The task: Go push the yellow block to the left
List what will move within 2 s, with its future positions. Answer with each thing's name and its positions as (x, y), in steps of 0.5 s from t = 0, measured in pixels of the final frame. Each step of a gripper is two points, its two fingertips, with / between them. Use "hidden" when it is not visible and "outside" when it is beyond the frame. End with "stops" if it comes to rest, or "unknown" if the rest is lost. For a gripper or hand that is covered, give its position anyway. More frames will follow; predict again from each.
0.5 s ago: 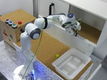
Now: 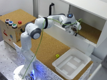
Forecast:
gripper: (77, 28)/(74, 27) (75, 34)/(70, 30) (70, 41)/(65, 37) (62, 50)/(59, 45) (59, 54)/(57, 51)

